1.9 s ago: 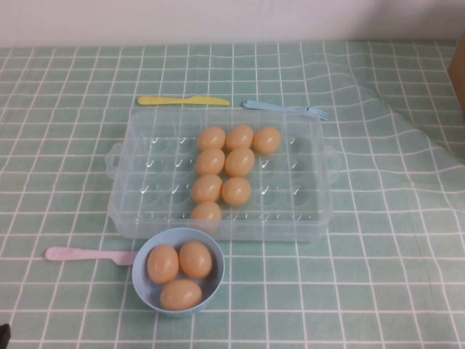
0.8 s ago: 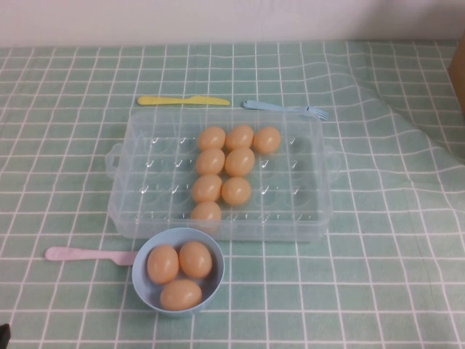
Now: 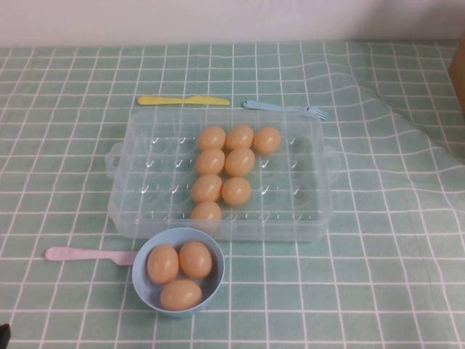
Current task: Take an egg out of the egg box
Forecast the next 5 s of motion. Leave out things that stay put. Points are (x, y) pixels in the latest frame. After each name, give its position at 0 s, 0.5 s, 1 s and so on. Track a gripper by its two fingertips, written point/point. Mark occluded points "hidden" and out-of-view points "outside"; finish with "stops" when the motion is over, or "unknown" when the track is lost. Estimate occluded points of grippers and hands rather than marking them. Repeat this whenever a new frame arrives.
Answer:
robot's right gripper: outside outside outside (392, 239)/(392, 239) (271, 204)/(277, 201) (231, 191)/(259, 181) (220, 187)/(243, 167) (222, 184)/(251, 167) (222, 197)/(253, 181) stops

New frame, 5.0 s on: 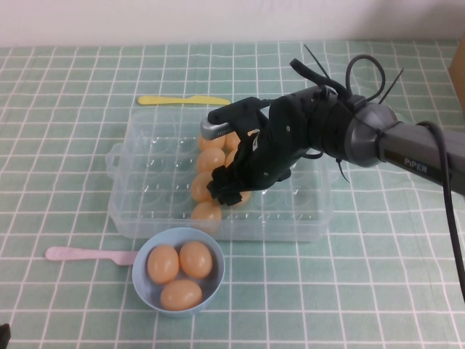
brown egg: (236, 191) (238, 190) (228, 204) (216, 229) (197, 283) (203, 275) (205, 274) (203, 276) stops
robot's right gripper: (222, 196)/(252, 182) (224, 194)/(248, 183) (229, 175)/(254, 164) (193, 244)/(220, 222) (180, 295)/(208, 274) (183, 279)/(213, 263) (185, 279)/(219, 260) (185, 248)/(216, 231) (284, 276)/(284, 276) outside (395, 325)/(395, 325)

